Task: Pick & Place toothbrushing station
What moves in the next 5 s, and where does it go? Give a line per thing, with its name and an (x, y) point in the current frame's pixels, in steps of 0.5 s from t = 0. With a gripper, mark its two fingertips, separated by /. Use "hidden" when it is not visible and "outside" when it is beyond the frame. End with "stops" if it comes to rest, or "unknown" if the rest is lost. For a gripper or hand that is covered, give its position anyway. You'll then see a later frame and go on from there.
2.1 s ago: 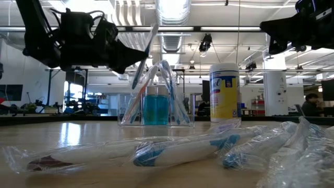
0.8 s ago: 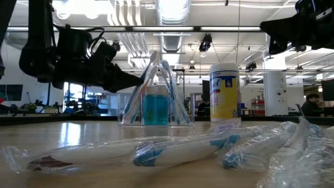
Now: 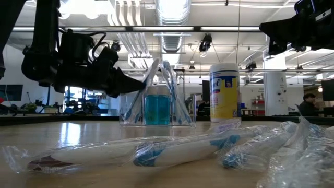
robot's left gripper: (146, 87)/(146, 86) (146, 78)/(146, 75) (147, 65)/(147, 62) (154, 68)/(157, 67) (151, 72)/(153, 72) (149, 73)/(149, 73) (147, 73)/(149, 73) (133, 53)/(134, 52) (113, 79)/(113, 79) (115, 97)/(115, 97) (116, 110)/(116, 110)
robot's right gripper: (260, 26)/(260, 26) (260, 26)/(260, 26) (260, 26)/(260, 26) (260, 26)/(260, 26) (260, 27)/(260, 27) (260, 28)/(259, 28) (260, 28)/(260, 28) (258, 33)/(258, 33) (244, 42)/(244, 42) (219, 62)/(219, 62) (181, 80)/(181, 80)

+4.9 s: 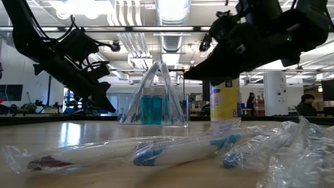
robot's left gripper: (116, 108)/(116, 108) (120, 108)/(120, 108) (121, 108)/(121, 108) (121, 108)/(121, 108) (122, 108)/(122, 108) (122, 107)/(122, 107) (116, 92)/(117, 92) (104, 65)/(104, 65) (92, 55)/(91, 55) (87, 55)/(87, 55) (87, 34)/(87, 34)
robot's right gripper: (186, 74)/(185, 74) (178, 99)/(178, 99) (183, 104)/(183, 104) (186, 107)/(186, 107) (188, 107)/(188, 107) (188, 106)/(188, 106) (190, 75)/(190, 75) (230, 31)/(229, 31) (238, 31)/(237, 31) (241, 22)/(241, 22) (251, 19)/(251, 19)

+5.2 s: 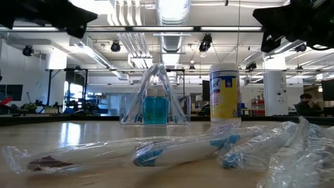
wrapped maroon and white toothbrush: (130, 148) (130, 148) (130, 148) (130, 148) (131, 147) (138, 143) (153, 118) (136, 62) (101, 12) (90, 7) (91, 6)
wrapped light blue and white toothbrush: (198, 146) (198, 146) (198, 146) (198, 146) (198, 146) (209, 151) (243, 165) stops
wrapped light blue and white toothbrush: (259, 147) (259, 147) (259, 147) (259, 147) (259, 147) (272, 149) (310, 158) stops
robot's left gripper: (97, 23)/(96, 23) outside (147, 28)/(145, 22) (162, 105)/(168, 98) (168, 136)/(179, 139) (161, 150)/(165, 156) (150, 131)/(149, 131) (144, 29)/(144, 29) outside outside outside
robot's right gripper: (253, 13)/(253, 13) (252, 21)/(252, 21) (252, 25)/(252, 25) (252, 28)/(251, 28) (251, 33)/(251, 34) (253, 32)/(253, 32) (254, 32)/(253, 32) (253, 25)/(253, 26) (254, 22)/(254, 22) (254, 22)/(254, 22) (238, 28)/(238, 29)

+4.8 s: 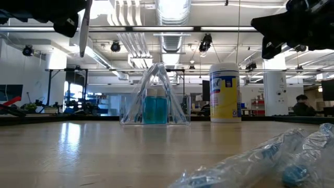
wrapped maroon and white toothbrush: (88, 9) (94, 2) (134, 1) (182, 1) (223, 4) (251, 4) (247, 7) (270, 102) (278, 126) stops
robot's left gripper: outside outside outside outside outside outside outside outside (230, 22)/(230, 21) (246, 96)/(252, 95) (248, 123)/(257, 132)
robot's right gripper: (251, 22)/(251, 22) (232, 7)/(232, 8) (238, 3)/(234, 9) outside/(233, 3) outside outside outside outside outside (257, 6)/(254, 9) (269, 14)/(265, 18)

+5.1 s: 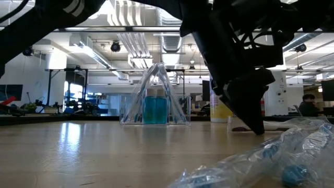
wrapped maroon and white toothbrush: (279, 126) (282, 126) (271, 108) (224, 15) (205, 0) (228, 0) (236, 0) (239, 0) (249, 0) (270, 0) (289, 1)
robot's left gripper: (247, 128)/(256, 137) (248, 139)/(249, 139) (223, 110)/(224, 110) (204, 20)/(204, 20) (193, 3)/(193, 2) (217, 0)/outside (228, 4)/(229, 4) (228, 6)/(229, 6) (206, 16)/(208, 12) outside outside
robot's right gripper: (269, 14)/(266, 17) (269, 15)/(266, 18) (270, 16)/(266, 19) outside/(264, 3) outside outside outside outside outside outside outside

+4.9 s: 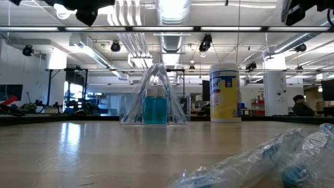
wrapped maroon and white toothbrush: (290, 0) (287, 3) (283, 25) (281, 39) (272, 38) (254, 30) (236, 23) (212, 30) (180, 60) (178, 78) (175, 85)
robot's left gripper: outside (94, 12)/(94, 12) (93, 10)/(93, 10) (93, 11)/(93, 11) (93, 12)/(93, 12) (93, 15)/(93, 14) (94, 15)/(94, 14) (94, 15)/(94, 15) (93, 20)/(93, 20) stops
robot's right gripper: outside (286, 3)/(286, 4) (281, 27)/(281, 28) (279, 35)/(278, 35) (277, 38)/(276, 39) (275, 30)/(274, 31) (252, 19)/(252, 19) (203, 19)/(203, 20) (178, 57)/(178, 57) (176, 76)/(176, 76) (173, 84)/(173, 84)

